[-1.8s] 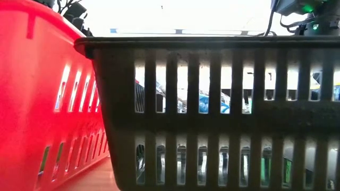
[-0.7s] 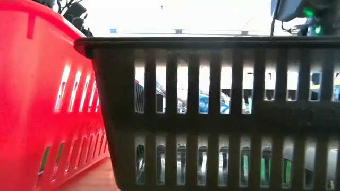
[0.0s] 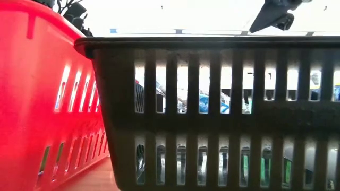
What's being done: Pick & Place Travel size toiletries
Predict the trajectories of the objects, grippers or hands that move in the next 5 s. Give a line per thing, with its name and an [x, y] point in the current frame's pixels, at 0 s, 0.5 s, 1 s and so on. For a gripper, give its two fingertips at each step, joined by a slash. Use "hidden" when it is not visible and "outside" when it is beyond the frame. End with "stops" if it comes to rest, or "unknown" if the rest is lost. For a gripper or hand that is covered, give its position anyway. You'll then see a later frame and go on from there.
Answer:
left gripper: [101, 49]/[99, 50] [102, 48]/[100, 49] [106, 44]/[104, 46] [114, 45]/[112, 47] [121, 56]/[117, 59] [131, 65]/[123, 69] [129, 77]/[118, 82] [133, 80]/[121, 84] [135, 87]/[124, 91] [136, 96]/[125, 100] [137, 105]/[126, 108]
right gripper: [250, 31]/[252, 33] [249, 31]/[251, 33] [252, 27]/[253, 29] [251, 30]/[253, 33] [250, 36]/[251, 38] stops

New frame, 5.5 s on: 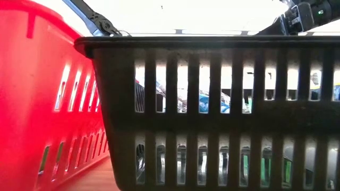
left gripper: [137, 114]/[126, 117] [139, 123]/[130, 126] [139, 129]/[131, 132] [137, 130]/[133, 132] [137, 131]/[134, 132] [137, 131]/[134, 132] [139, 126]/[137, 127] [151, 109]/[148, 111] [162, 92]/[160, 94] [173, 71]/[171, 73] [164, 60]/[161, 63]

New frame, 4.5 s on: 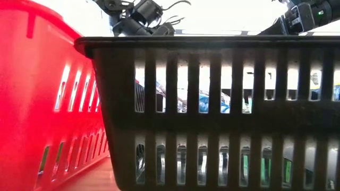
toothbrush in clear plastic wrapper: hidden hidden [148, 49] [148, 48] [149, 46] [149, 44] hidden [149, 44] [155, 44] [160, 44] hidden
left gripper: [173, 71]/[171, 73] [164, 60]/[161, 63] [157, 47]/[155, 49] [155, 39]/[153, 41] [156, 37]/[154, 39] [155, 36]/[153, 38] [150, 40]/[147, 42] [156, 35]/[154, 38] [167, 38]/[163, 40] [173, 40]/[168, 42] outside
right gripper: [251, 39]/[253, 41] [249, 37]/[251, 39] [226, 33]/[227, 36] [205, 34]/[206, 37] [189, 35]/[190, 38] [170, 27]/[171, 30] [170, 25]/[171, 28] [202, 21]/[202, 25] [221, 23]/[221, 27] [231, 29]/[232, 31] [233, 33]/[234, 35]

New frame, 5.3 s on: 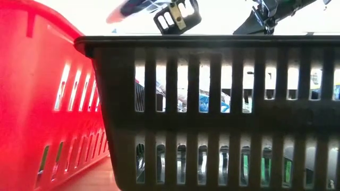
toothbrush in clear plastic wrapper: [154, 0] [177, 6] [196, 11] [197, 9] [201, 6] [207, 3] [211, 0] [220, 15] [227, 19] [225, 3] [241, 21]
left gripper: outside outside [199, 8]/[193, 12] [203, 5]/[198, 9] outside outside outside outside [207, 42]/[198, 47] [211, 12]/[204, 17] [215, 33]/[207, 36]
right gripper: [233, 33]/[234, 36] [231, 30]/[233, 33] [230, 28]/[232, 31] [230, 28]/[232, 31] [233, 31]/[234, 33] [237, 34]/[239, 37] [241, 38]/[243, 40] [241, 38]/[243, 40] [240, 38]/[242, 40] [241, 41]/[243, 43] [244, 44]/[246, 46]

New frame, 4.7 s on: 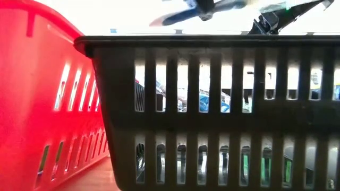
toothbrush in clear plastic wrapper: [228, 4] [250, 33] [234, 52] [226, 64] stops
left gripper: [211, 12]/[204, 17] [218, 47]/[208, 49] [217, 25]/[209, 46] [212, 8]/[206, 47] [241, 12]/[233, 39] [270, 15]/[260, 30] [264, 22]/[254, 29] [207, 33]/[197, 38] [151, 41]/[145, 44] [133, 26]/[132, 28] [105, 12]/[104, 15]
right gripper: [242, 42]/[244, 45] [244, 46]/[246, 48] [244, 45]/[246, 47] [244, 43]/[246, 46] [244, 43]/[246, 45] [243, 43]/[246, 45] [243, 42]/[245, 44] [242, 40]/[244, 42] [239, 35]/[242, 38] [239, 20]/[239, 23] [226, 20]/[226, 23]

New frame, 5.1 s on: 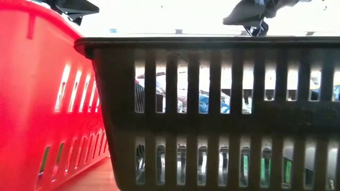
left gripper: [99, 9]/[98, 12] [96, 9]/[95, 12] [93, 17]/[92, 20] [92, 19]/[91, 22] [91, 22]/[89, 25] [90, 24]/[88, 27] stops
right gripper: [223, 20]/[224, 23] [228, 3]/[230, 6] [235, 0]/[239, 2] [307, 45]/[327, 48] [322, 42]/[334, 45] [330, 37]/[336, 40] outside outside [252, 26]/[258, 25] [256, 20]/[262, 23] [250, 40]/[272, 45]

